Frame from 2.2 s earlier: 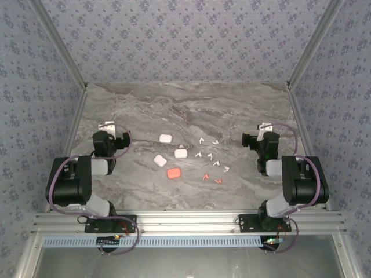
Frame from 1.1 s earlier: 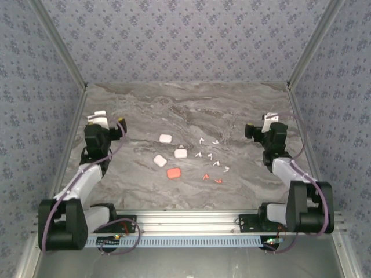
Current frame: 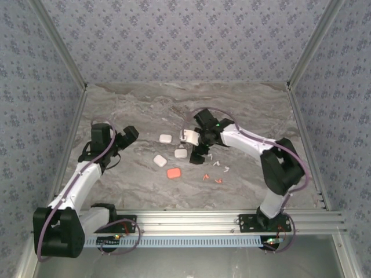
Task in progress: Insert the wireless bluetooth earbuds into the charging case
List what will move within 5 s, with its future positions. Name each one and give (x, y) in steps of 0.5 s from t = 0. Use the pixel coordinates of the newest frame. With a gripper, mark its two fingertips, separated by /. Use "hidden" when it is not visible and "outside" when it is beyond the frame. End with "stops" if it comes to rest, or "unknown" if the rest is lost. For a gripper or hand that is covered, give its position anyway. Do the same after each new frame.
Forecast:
white charging case: (181, 153) (181, 153) (181, 153) (181, 149) (181, 140) (180, 133) (180, 133) (177, 129) (181, 126) (182, 127) (184, 128)
robot's left gripper: (120, 143)/(134, 132) (118, 145)/(133, 133) (118, 146)/(133, 134) (123, 142)/(137, 133) (158, 135)/(166, 130) (173, 136)/(178, 133) (176, 135)/(179, 134) (176, 131)/(177, 131) (179, 127)/(180, 130) (182, 131)/(183, 134) (182, 128)/(183, 132)
robot's right gripper: (191, 159)/(194, 140) (182, 161)/(182, 146) (185, 159)/(185, 149) (186, 153)/(186, 146) (186, 137)/(188, 129) (183, 137)/(185, 129) (181, 138)/(183, 130) (184, 142)/(191, 123) (196, 132)/(206, 118) (188, 134)/(196, 119) (190, 129)/(198, 115)

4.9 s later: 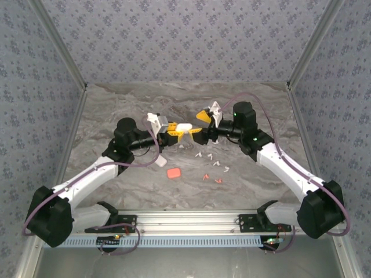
white charging case: (184, 128) (184, 129) (181, 133) (183, 134) (184, 135) (184, 135) (183, 136) (184, 135) (188, 134) (194, 133) (194, 132)
white earbud: hidden (202, 140) (202, 140) (202, 140) (202, 140) hidden hidden hidden hidden (197, 123) (194, 127)
robot's left gripper: (182, 129)/(183, 132) (183, 131)/(184, 134) (179, 136)/(181, 139) (181, 136)/(182, 139) (182, 137)/(183, 141) (182, 138)/(183, 141) (181, 138)/(183, 141) (181, 138)/(182, 141) (187, 139)/(188, 142) (193, 135)/(195, 138) (194, 135)/(195, 138)
robot's right gripper: (189, 130)/(197, 117) (192, 123)/(200, 109) (212, 119)/(222, 115) (214, 139)/(222, 141) (198, 133)/(206, 133) (197, 139)/(204, 138) (199, 139)/(203, 139) (203, 138)/(206, 138) (209, 117)/(212, 116) (197, 121)/(200, 119) (194, 126)/(197, 124)

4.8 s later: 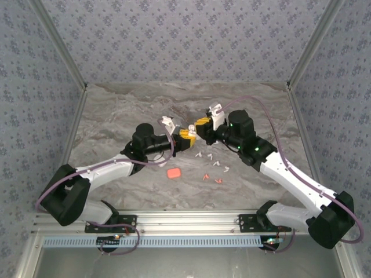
white charging case: (194, 132) (194, 132) (195, 132) (191, 132) (186, 133) (183, 133) stops
white earbud: (194, 127) hidden hidden hidden (188, 133) (188, 133) stops
robot's left gripper: (194, 135)/(195, 137) (194, 135)/(195, 138) (194, 135)/(195, 138) (190, 134)/(191, 136) (184, 135)/(185, 138) (181, 135)/(183, 138) stops
robot's right gripper: (195, 124)/(198, 122) (193, 128)/(195, 126) (189, 132)/(194, 128) (211, 117)/(220, 115) (215, 140)/(227, 141) (212, 135)/(224, 136) (211, 141)/(223, 140) (214, 143)/(225, 142) (218, 146)/(229, 146) (218, 137)/(228, 138) (217, 140)/(224, 140)

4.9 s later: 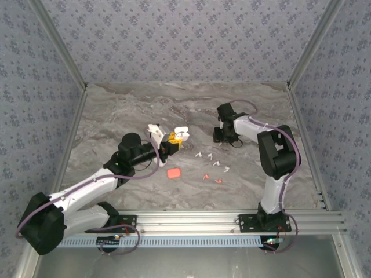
white charging case: (181, 134) (181, 134) (185, 135) (191, 132) (191, 132) (191, 132) (192, 131) (192, 130) stops
white earbud: (185, 134) (185, 134) (188, 135) (194, 133) (195, 133) (195, 133) (195, 132) (196, 131) stops
white earbud: (220, 144) (220, 144) hidden (202, 126) (195, 127) (193, 129) stops
robot's left gripper: (180, 137)/(182, 140) (179, 137)/(182, 140) (182, 138)/(184, 140) (189, 135)/(191, 137) (190, 135)/(192, 137) (190, 135)/(192, 137) (190, 135)/(192, 137) (191, 132)/(193, 135) stops
robot's right gripper: (217, 140)/(224, 140) (217, 140)/(222, 140) (218, 126)/(223, 125) (203, 124)/(208, 122) (198, 125)/(202, 122) (196, 127)/(200, 124) (193, 129)/(199, 125) (200, 117)/(214, 113) (199, 121)/(207, 118) (196, 119)/(205, 115) (197, 122)/(205, 119)

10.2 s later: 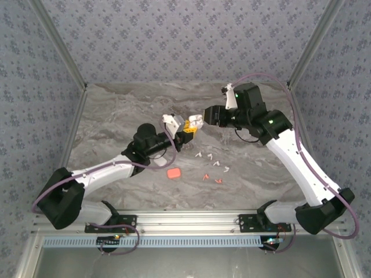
robot's right gripper: (205, 115)/(215, 116) (210, 117)/(219, 121) (204, 117)/(213, 121) (203, 117)/(211, 120) (202, 116)/(210, 120) (203, 117)/(208, 120) (203, 118)/(208, 119) (203, 118)/(207, 119) (202, 119)/(206, 120) (200, 117)/(205, 118) (203, 119)/(209, 120)

